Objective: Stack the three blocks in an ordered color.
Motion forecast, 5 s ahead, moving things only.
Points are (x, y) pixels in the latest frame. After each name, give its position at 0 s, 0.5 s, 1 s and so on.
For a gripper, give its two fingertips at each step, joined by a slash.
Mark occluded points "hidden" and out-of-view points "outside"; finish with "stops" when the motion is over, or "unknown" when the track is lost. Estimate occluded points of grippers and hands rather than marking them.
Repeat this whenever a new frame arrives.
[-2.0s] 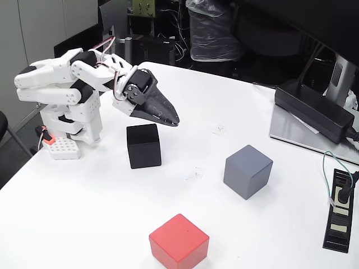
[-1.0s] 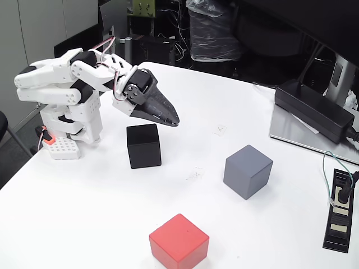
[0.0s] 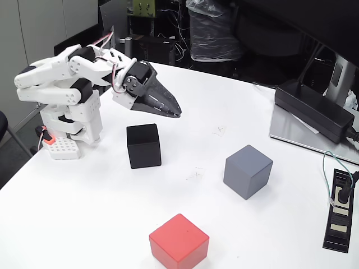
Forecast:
gripper: (182, 119)/(182, 119) (185, 88)/(190, 74) (168, 49)/(178, 16) (192, 75)/(218, 45) (213, 125)/(240, 104) (224, 168)/(247, 150) (239, 178)/(261, 159) (234, 176)/(262, 153) (236, 165)/(262, 141) (229, 174)/(257, 153) (240, 180)/(268, 160)

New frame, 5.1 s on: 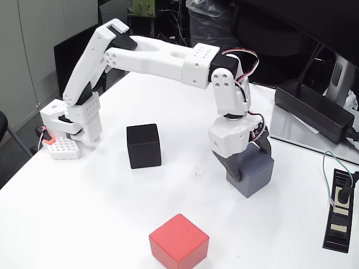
gray cube: (250, 170) (251, 169) (241, 143) (226, 132) (189, 171) (175, 204) (176, 214) (174, 219) (168, 225) (164, 225) (156, 227)
gripper: (240, 181)/(267, 163) (242, 181)/(266, 164) (232, 155)/(257, 138) (212, 139)/(247, 121) (164, 179)/(209, 161) (154, 214)/(203, 198) (154, 225)/(201, 212) (154, 228)/(200, 215) (148, 233)/(198, 220) (141, 235)/(199, 220) (117, 205)/(177, 189)

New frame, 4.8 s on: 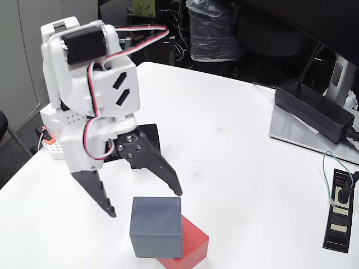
black cube: (144, 146) (144, 146) (144, 146) (144, 146) (144, 146) (144, 146) (144, 146) (136, 147) (141, 147) (159, 138) (169, 110)
gripper: (121, 219)/(180, 202) (141, 194)/(198, 177) (165, 161)/(212, 151) (141, 137)/(184, 128) (127, 129)/(165, 118) (120, 133)/(154, 120) (123, 148)/(158, 134) (124, 156)/(157, 142) (130, 158)/(155, 147) (145, 152)/(172, 138) (156, 122)/(186, 105)

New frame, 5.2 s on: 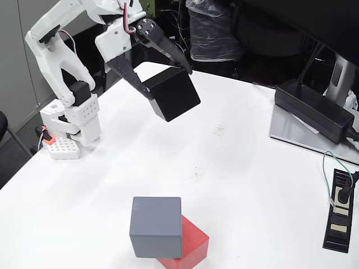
gray cube: (156, 227) (156, 227) (156, 227) (156, 227) (156, 227) (157, 227) (157, 227) (157, 227) (157, 228) (157, 228) (163, 224)
black cube: (171, 94) (174, 86) (168, 119) (162, 152) (159, 174) (157, 178) (149, 183) (141, 188) (142, 192) (145, 195) (161, 189)
gripper: (157, 101)/(188, 82) (154, 93)/(192, 71) (155, 122)/(200, 104) (134, 159)/(180, 151) (129, 180)/(173, 178) (118, 188)/(162, 187) (112, 190)/(155, 191) (110, 191)/(153, 192) (112, 195)/(156, 194) (115, 198)/(159, 196) (137, 199)/(182, 196)

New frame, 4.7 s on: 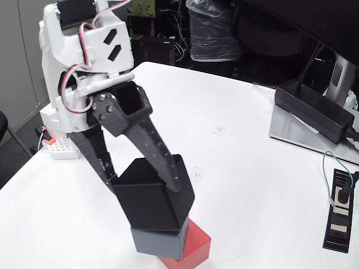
black cube: (154, 193) (165, 187) stops
gripper: (122, 202)/(167, 201) (137, 199)/(182, 197) (135, 199)/(187, 197) (136, 199)/(197, 196) (136, 199)/(197, 196) (127, 174)/(189, 165) (104, 108)/(152, 84) (110, 54)/(110, 54) (155, 46)/(155, 45) (177, 105)/(178, 105) (182, 125)/(182, 124)

